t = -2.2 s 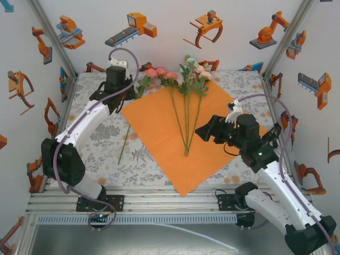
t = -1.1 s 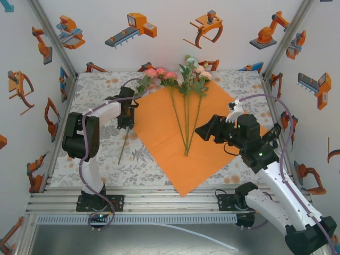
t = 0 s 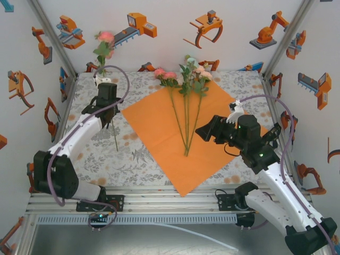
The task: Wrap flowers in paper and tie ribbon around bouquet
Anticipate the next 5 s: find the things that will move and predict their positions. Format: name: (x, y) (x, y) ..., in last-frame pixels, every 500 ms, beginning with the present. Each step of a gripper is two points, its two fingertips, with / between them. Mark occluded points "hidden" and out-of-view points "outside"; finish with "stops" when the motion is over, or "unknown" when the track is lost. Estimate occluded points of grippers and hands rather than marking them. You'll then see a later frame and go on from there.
pink rose stem: (107, 80) (154, 69) (201, 57) (210, 90) (209, 99) stops
robot's left gripper: (107, 100)/(107, 100) (152, 84)/(152, 84) (195, 86)/(195, 86) (204, 104)/(204, 104) (201, 110)/(202, 110) (192, 98)/(199, 99) (122, 103)/(131, 98) (108, 120)/(118, 112) (114, 118)/(123, 109) (128, 126)/(139, 118) (135, 142)/(148, 135)
robot's right gripper: (203, 121)/(213, 123) (203, 121)/(214, 123) (208, 122)/(218, 125) (209, 124)/(220, 126) (209, 124)/(220, 126) (210, 125)/(221, 128) (207, 124)/(219, 129) (189, 115)/(198, 119) (166, 116)/(169, 117) (185, 126)/(193, 128) (210, 160)/(222, 167)

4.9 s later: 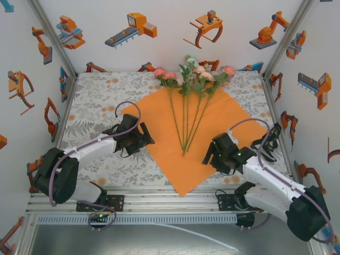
orange wrapping paper: (191, 133) (191, 133) (191, 130) (191, 128) (192, 127) (192, 126) (192, 124) (192, 124) (192, 124) (193, 127) (194, 131)
white rose stem: (186, 97) (186, 97) (186, 97) (186, 97) (186, 98) (186, 98) (186, 98) (186, 98) (186, 99) (186, 101) (185, 104)
robot's left gripper: (136, 141)/(148, 135) (137, 137)/(151, 133) (152, 132)/(165, 140) (165, 150)/(172, 168) (169, 148)/(175, 165) (176, 148)/(179, 154) (175, 144)/(176, 145) (176, 143)/(177, 145) (172, 146)/(176, 151) (173, 155)/(173, 155) (169, 150)/(176, 158)
robot's right gripper: (209, 155)/(220, 162) (206, 158)/(215, 165) (212, 156)/(212, 156) (215, 149)/(215, 149) (215, 146)/(215, 146) (210, 135)/(223, 138) (203, 151)/(211, 139) (196, 150)/(200, 141) (197, 145)/(197, 145) (199, 154)/(199, 154) (200, 145)/(201, 144)

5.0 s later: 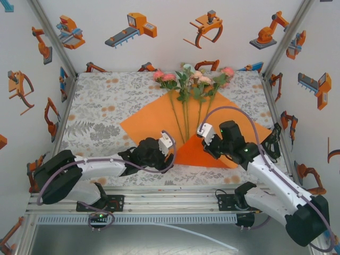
robot's left gripper: (169, 150)/(176, 158) (170, 147)/(175, 151) (173, 147)/(173, 147) (166, 148)/(166, 148) (159, 149)/(159, 149) (155, 149)/(155, 149) (155, 145)/(159, 146) (151, 134)/(162, 138) (171, 143)/(178, 148) (167, 144)/(174, 147) (164, 142)/(173, 145)
robot's right gripper: (200, 145)/(201, 144) (204, 136)/(206, 135) (205, 138)/(217, 132) (206, 141)/(209, 140) (205, 141)/(205, 141) (214, 138)/(214, 138) (212, 137)/(219, 136) (198, 141)/(203, 141) (199, 149)/(205, 150) (205, 158)/(210, 159) (215, 158)/(220, 160)

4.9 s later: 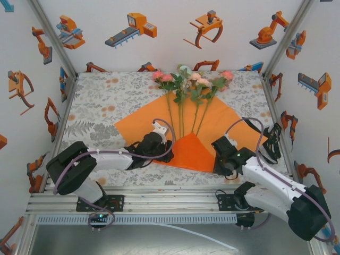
orange wrapping paper: (191, 134) (191, 134) (191, 134) (192, 134) (193, 134) (192, 133) (193, 133) (195, 132) (198, 131) (203, 131) (207, 131)
robot's left gripper: (165, 144)/(173, 147) (142, 126)/(152, 123) (99, 132)/(107, 122) (113, 125)/(120, 118) (130, 131)/(136, 123) (137, 138)/(142, 133) (142, 132)/(142, 132) (144, 129)/(144, 129) (149, 124)/(149, 124) (159, 120)/(159, 120) (175, 117)/(175, 117)
robot's right gripper: (217, 164)/(222, 165) (201, 136)/(207, 138) (188, 129)/(194, 130) (184, 130)/(191, 131) (184, 134)/(190, 135) (183, 136)/(189, 137) (177, 140)/(185, 138) (176, 144)/(184, 140) (177, 145)/(186, 141) (179, 144)/(188, 141) (192, 150)/(201, 148)

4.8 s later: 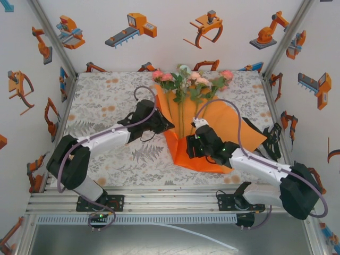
robot's left gripper: (169, 118)/(169, 118) (180, 117)/(180, 117) (175, 118)/(175, 118) (171, 116)/(171, 116) (172, 114)/(172, 114) (172, 114)/(172, 114) (173, 114)/(173, 114) (178, 113)/(178, 113) (179, 114)/(180, 113) (160, 104)/(168, 99) (159, 113)/(165, 111)
robot's right gripper: (188, 143)/(197, 140) (190, 150)/(198, 149) (182, 152)/(190, 151) (178, 151)/(186, 149) (179, 144)/(181, 144) (179, 147)/(179, 147) (177, 148)/(177, 148) (188, 143)/(197, 143) (184, 134)/(188, 135) (189, 138)/(191, 139) (195, 137)/(202, 139)

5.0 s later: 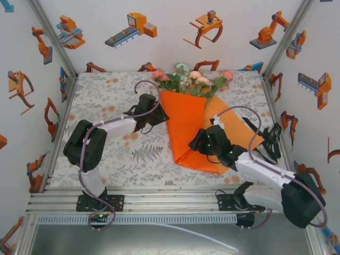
robot's left gripper: (159, 113)/(165, 110) (162, 110)/(166, 108) (155, 102)/(158, 100) (150, 95)/(153, 93) (163, 107)/(163, 107) (161, 99)/(162, 98) (162, 97)/(163, 96) (165, 101)/(165, 101) (163, 90)/(164, 90) (159, 81)/(161, 80) (189, 120)/(191, 120)
robot's right gripper: (195, 137)/(202, 139) (186, 133)/(190, 134) (178, 140)/(182, 140) (185, 130)/(190, 131) (173, 135)/(175, 135) (172, 139)/(174, 140) (172, 139)/(174, 139) (173, 142)/(175, 143) (173, 146)/(175, 146) (194, 123)/(201, 126) (238, 132)/(252, 143)

